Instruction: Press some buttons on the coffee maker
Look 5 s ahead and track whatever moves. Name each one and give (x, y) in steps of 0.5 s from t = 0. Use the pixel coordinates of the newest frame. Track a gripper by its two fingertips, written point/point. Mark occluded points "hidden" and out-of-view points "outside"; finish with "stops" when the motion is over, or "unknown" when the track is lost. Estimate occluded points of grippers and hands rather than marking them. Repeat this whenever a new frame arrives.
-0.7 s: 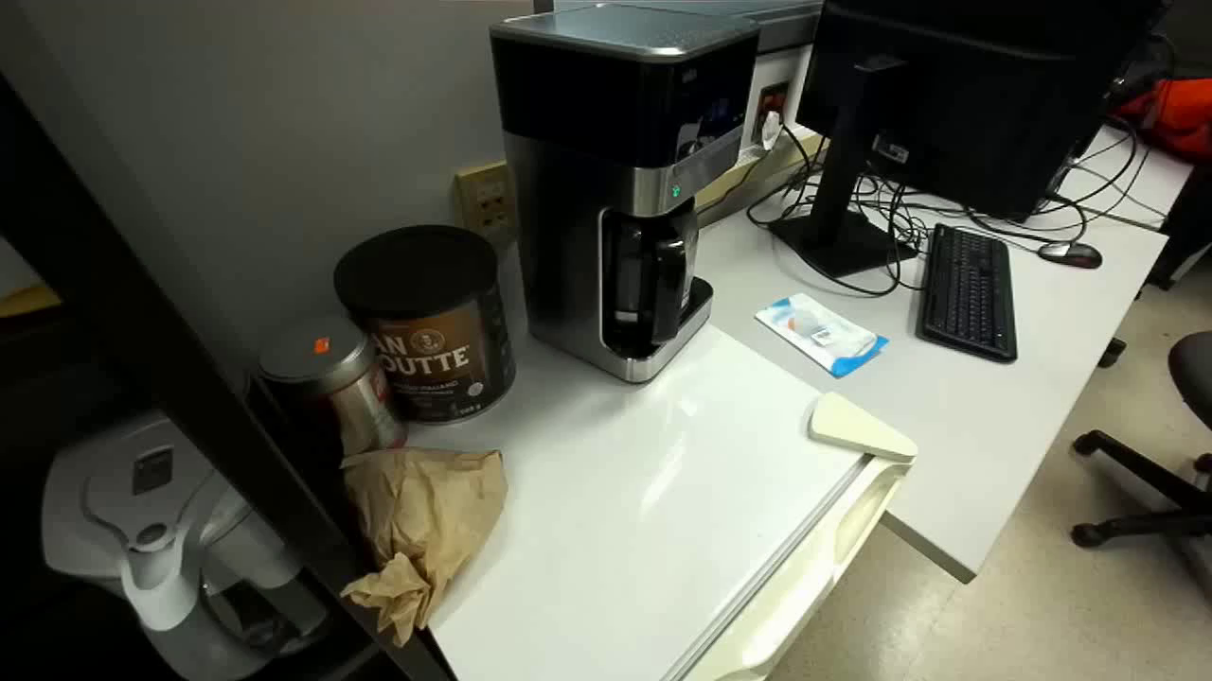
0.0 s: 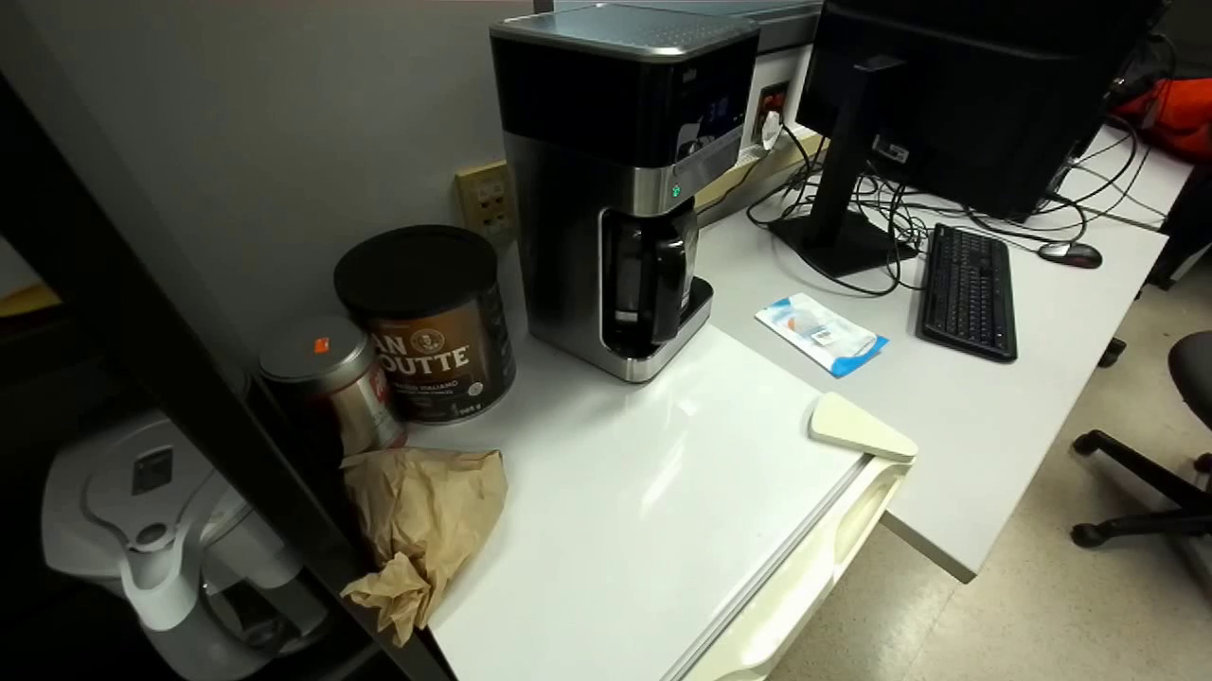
gripper: outside outside outside (1159, 58)/(1158, 106) (987, 80)/(987, 81) (894, 98)/(895, 99) (828, 115)/(828, 116) (780, 129)/(780, 130) (749, 129)/(749, 130) (744, 134)/(744, 135) (746, 140)/(746, 141)

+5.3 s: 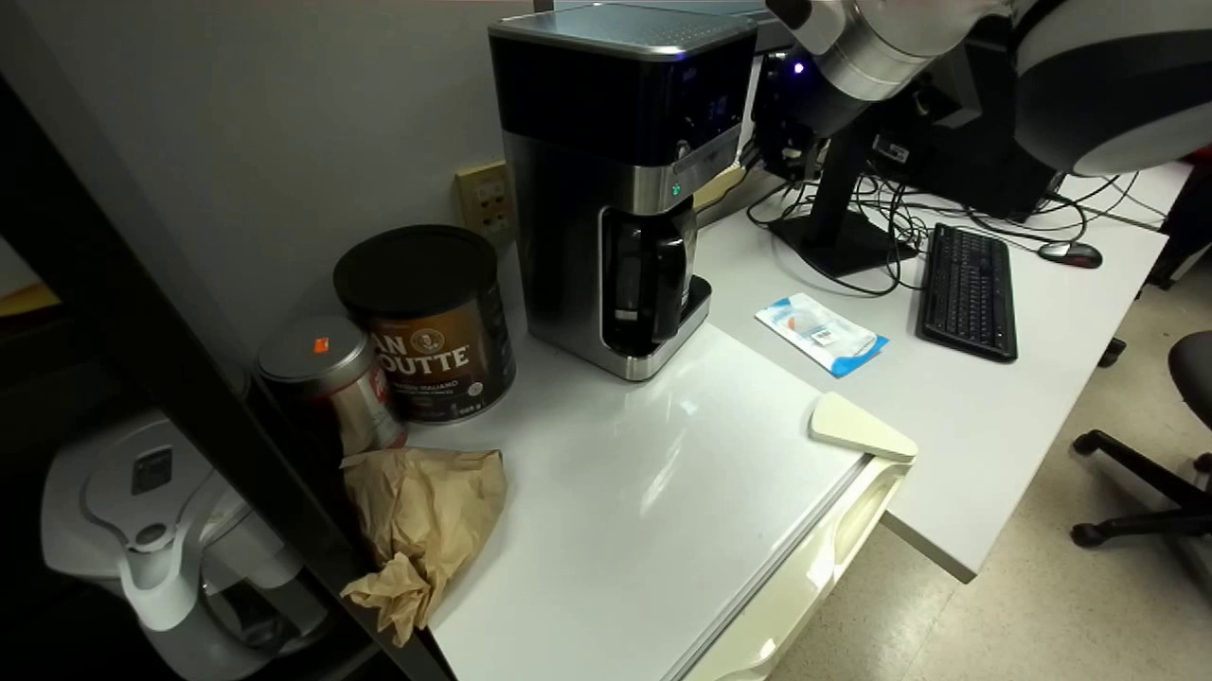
gripper: (746, 161)/(746, 162) (737, 194)/(737, 195) (716, 222)/(716, 224) (702, 236)/(702, 237) (700, 217)/(700, 218) (702, 200)/(703, 201) (704, 193)/(704, 194) (704, 191)/(705, 193) (692, 184)/(693, 185) (685, 190)/(686, 192) (684, 197)/(684, 199)

